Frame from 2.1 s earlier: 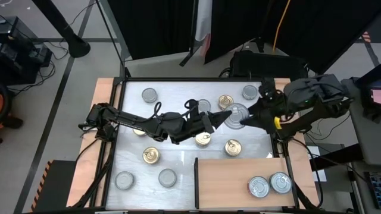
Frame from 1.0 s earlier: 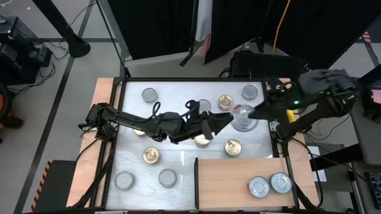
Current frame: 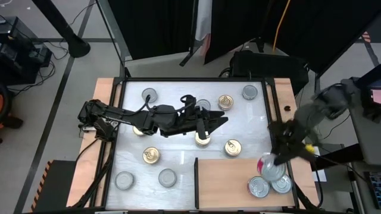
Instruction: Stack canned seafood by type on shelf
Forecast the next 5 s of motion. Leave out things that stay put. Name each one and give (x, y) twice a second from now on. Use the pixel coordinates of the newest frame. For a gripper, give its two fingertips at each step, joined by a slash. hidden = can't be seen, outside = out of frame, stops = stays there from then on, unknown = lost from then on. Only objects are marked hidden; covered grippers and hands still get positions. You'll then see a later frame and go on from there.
silver can with pink label: (271, 167) (267, 191) (263, 193) (263, 191) (264, 183) (264, 180) stops
robot's left gripper: (225, 113)/(228, 119) (226, 120)/(228, 126) (227, 125)/(228, 132) (227, 126)/(228, 133) (227, 126)/(228, 132) (227, 126)/(228, 132) (227, 121)/(228, 127) (227, 118)/(229, 124) (221, 111)/(226, 116) (205, 103)/(213, 108) (197, 90)/(206, 94)
robot's right gripper: (275, 165)/(270, 160) (270, 190)/(267, 185) (266, 191)/(263, 186) (266, 190)/(264, 185) (267, 182)/(264, 177) (266, 179)/(263, 173) (266, 179)/(262, 169) (268, 181)/(264, 169) (259, 149)/(259, 137) (250, 102)/(255, 98) (238, 87)/(238, 87)

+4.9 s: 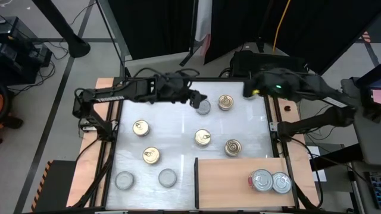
robot's left gripper: (199, 92)/(207, 96) (188, 94)/(195, 99) (177, 94)/(185, 101) (179, 95)/(187, 101) (179, 96)/(187, 103) (180, 99)/(188, 106) (179, 99)/(188, 106) (179, 99)/(188, 106) (179, 101)/(188, 107) (178, 102)/(186, 108) (177, 104)/(185, 111)
robot's right gripper: (243, 82)/(244, 82) (247, 127)/(247, 127) (243, 138)/(243, 138) (240, 140)/(240, 140) (241, 144)/(241, 144) (242, 146)/(242, 146) (242, 145)/(242, 145) (240, 144)/(240, 144) (240, 145)/(240, 145) (240, 143)/(240, 143) (239, 140)/(239, 140)

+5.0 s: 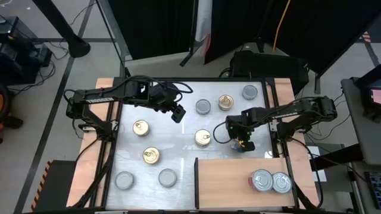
gold-lidded can with blue label: (239, 145) (243, 144) (243, 143) (240, 143) (239, 143) (235, 139) (226, 127) (215, 124) (208, 136) (205, 158) (211, 167)
robot's left gripper: (177, 104)/(185, 111) (177, 104)/(185, 111) (178, 101)/(186, 109) (177, 108)/(185, 115) (175, 118)/(184, 125) (192, 122)/(199, 130) (207, 119)/(212, 132) (207, 115)/(212, 128) (208, 125)/(210, 135) (202, 155)/(200, 168) (214, 158)/(214, 171)
robot's right gripper: (239, 140)/(239, 140) (242, 129)/(242, 129) (247, 140)/(251, 131) (241, 143)/(244, 130) (237, 147)/(239, 134) (239, 141)/(239, 135) (228, 129)/(226, 122) (214, 132)/(212, 124) (212, 134)/(210, 124) (248, 142)/(239, 129) (247, 115)/(247, 105)

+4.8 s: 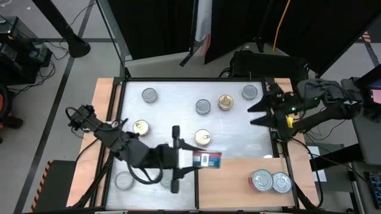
gold-lidded can with blue label: (207, 159) (217, 180) (212, 178) (211, 180) (212, 180) (210, 177) (211, 171) (211, 170) stops
robot's left gripper: (207, 152)/(207, 166) (218, 174)/(217, 185) (216, 177)/(213, 185) (216, 176)/(211, 185) (218, 174)/(212, 186) (217, 170)/(212, 183) (217, 167)/(211, 181) (211, 157)/(211, 172) (209, 159)/(210, 174) (210, 161)/(210, 176) (211, 163)/(210, 173)
robot's right gripper: (250, 123)/(247, 112) (244, 115)/(245, 106) (236, 117)/(237, 108) stops

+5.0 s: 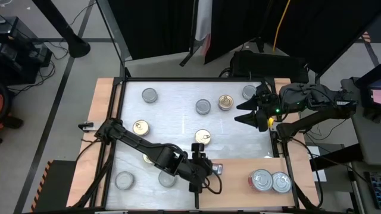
gold-lidded can with blue label: (213, 169) (210, 178) (212, 180) stops
robot's left gripper: (211, 163)/(210, 173) (209, 174)/(206, 182) (213, 177)/(208, 184) (214, 180)/(209, 190) (202, 165)/(201, 179) (165, 107)/(172, 119) (162, 103)/(169, 112) (167, 97)/(174, 101) stops
robot's right gripper: (235, 119)/(236, 108) (234, 118)/(236, 107) (231, 117)/(234, 106) (228, 120)/(231, 109) (229, 123)/(232, 114) (224, 115)/(230, 109) (233, 111)/(241, 102) (237, 96)/(248, 92) (257, 93)/(258, 93) (254, 98)/(254, 98) (252, 95)/(252, 95)

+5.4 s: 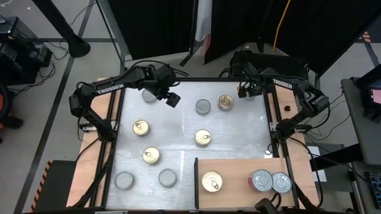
silver can: (249, 93) (249, 93) (250, 93) (252, 96) (254, 104) (259, 102) (257, 102) (256, 101) stops
robot's left gripper: (168, 98)/(175, 102) (169, 100)/(176, 105) (170, 102)/(176, 107) (170, 102)/(176, 107) (169, 101)/(175, 107) (170, 102)/(176, 108) stops
robot's right gripper: (252, 95)/(252, 95) (253, 95)/(253, 95) (254, 98)/(254, 98) (254, 102)/(254, 102) (254, 111)/(254, 111) (250, 99)/(253, 98) (254, 101)/(263, 90) (252, 103)/(260, 92) (254, 101)/(259, 95) (257, 101)/(260, 98) (253, 104)/(259, 97)

